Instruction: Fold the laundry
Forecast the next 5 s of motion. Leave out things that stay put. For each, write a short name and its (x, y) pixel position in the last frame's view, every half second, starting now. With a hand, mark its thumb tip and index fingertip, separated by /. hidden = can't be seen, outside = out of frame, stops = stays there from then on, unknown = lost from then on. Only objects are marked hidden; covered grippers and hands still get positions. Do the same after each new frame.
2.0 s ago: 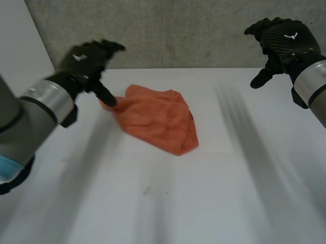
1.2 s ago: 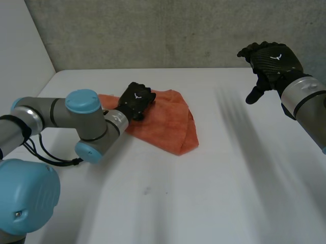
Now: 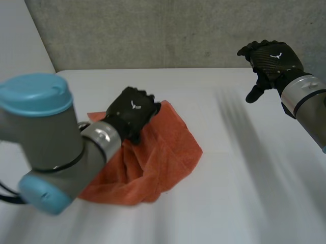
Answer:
orange towel: (138, 159) (137, 160) (131, 166) (147, 109) (157, 158) (157, 178) (157, 178) (157, 178) (154, 171) (145, 127) (129, 126)
left robot hand: (138, 142)/(159, 108) (140, 138)/(151, 121) (118, 152)/(129, 132) (120, 102)/(131, 76) (126, 180)/(137, 153) (131, 175)/(144, 134) (122, 160)/(138, 132) (126, 162)/(137, 145) (122, 137)/(129, 126) (109, 80)/(114, 62) (91, 62)/(95, 41)
right robot hand: (248, 101)/(237, 54) (246, 107)/(235, 63) (200, 162)/(179, 124) (190, 53)/(182, 35) (176, 134)/(161, 117) (197, 134)/(177, 95) (215, 136)/(191, 105) (205, 136)/(179, 108) (197, 131)/(175, 109) (193, 98)/(177, 67) (177, 115)/(160, 83)

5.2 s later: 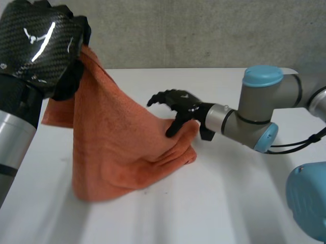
orange towel: (120, 137) (141, 119) (152, 89) (163, 58) (170, 133) (167, 136) (173, 137) (179, 138) (180, 139) (180, 131) (171, 89)
left robot hand: (81, 66)/(87, 45) (83, 83)/(88, 62) (89, 73)/(94, 54) (96, 64)/(101, 46) (108, 146)/(112, 132) (109, 150)/(115, 135) (110, 151)/(116, 136) (111, 151)/(117, 136) (112, 153)/(118, 138) (110, 146)/(116, 131) (99, 103)/(105, 87)
right robot hand: (168, 135)/(148, 105) (194, 81)/(189, 69) (209, 80)/(201, 66) (224, 79)/(213, 64) (225, 167)/(202, 136) (214, 146)/(182, 124) (236, 141)/(212, 121) (259, 136)/(241, 117) (259, 148)/(243, 126) (261, 149)/(246, 125) (268, 103)/(257, 82)

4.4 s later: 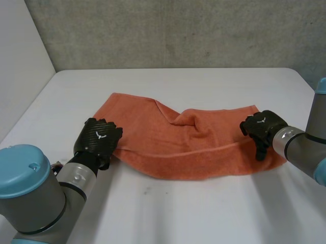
orange towel: (181, 139) (173, 98) (165, 56) (159, 42) (164, 120) (166, 119) (166, 121) stops
left robot hand: (112, 154)/(118, 139) (101, 112)/(107, 96) (90, 69)/(96, 52) (86, 58)/(92, 41) (104, 148)/(109, 133) (95, 154)/(100, 131) (96, 153)/(102, 130) (83, 155)/(90, 128) (74, 159)/(83, 133) (75, 157)/(83, 131) (76, 152)/(83, 129)
right robot hand: (259, 159)/(244, 134) (266, 112)/(255, 90) (273, 66)/(265, 47) (274, 50)/(269, 35) (255, 130)/(252, 120) (269, 119)/(267, 109) (267, 123)/(265, 113) (266, 125)/(264, 115) (265, 127)/(263, 118) (264, 130)/(262, 121) (263, 132)/(261, 123)

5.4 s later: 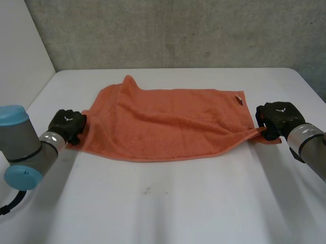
left robot hand: (78, 141)/(83, 128) (77, 149)/(84, 128) (79, 153)/(85, 132) (79, 151)/(85, 133) (80, 146)/(83, 132) (78, 151)/(84, 132) (77, 149)/(83, 132) (79, 154)/(85, 134) (84, 155)/(90, 134) (93, 151)/(100, 130) (102, 147)/(109, 127)
right robot hand: (262, 134)/(260, 125) (262, 134)/(260, 125) (262, 135)/(260, 126) (261, 137)/(259, 128) (261, 137)/(259, 128) (261, 138)/(259, 129) (261, 138)/(259, 129) (261, 139)/(258, 130) stops

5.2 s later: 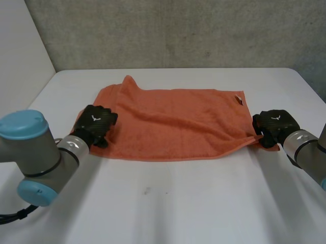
orange towel: (168, 124) (170, 138) (172, 151) (172, 89) (164, 80) (159, 126) (159, 124) (160, 124) (161, 124) (159, 133) (159, 141)
left robot hand: (106, 145)/(113, 125) (98, 162)/(106, 144) (90, 179)/(99, 164) (85, 73)/(90, 61) (87, 103)/(92, 87) (85, 160)/(97, 138) (87, 161)/(97, 140) (86, 151)/(92, 132) (90, 138)/(92, 124) (70, 149)/(74, 138) (58, 152)/(64, 141)
right robot hand: (260, 141)/(257, 132) (269, 163)/(263, 154) (279, 184)/(268, 176) (268, 68)/(263, 56) (251, 102)/(247, 91) (247, 139)/(243, 129) (256, 138)/(252, 128) (255, 140)/(252, 130) (254, 142)/(251, 132) (267, 160)/(259, 150) (273, 165)/(261, 154)

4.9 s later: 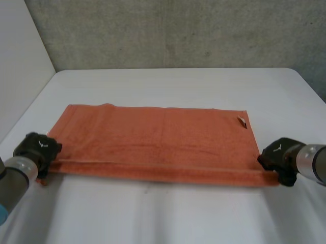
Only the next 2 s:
orange towel: (157, 144) (163, 129) stops
left robot hand: (50, 164)/(57, 152) (86, 104)/(92, 94) (92, 98)/(100, 78) (88, 120)/(98, 88) (86, 139)/(97, 97)
right robot hand: (279, 178)/(266, 167) (250, 114)/(241, 102) (249, 106)/(242, 88) (254, 130)/(247, 109) (258, 149)/(251, 126)

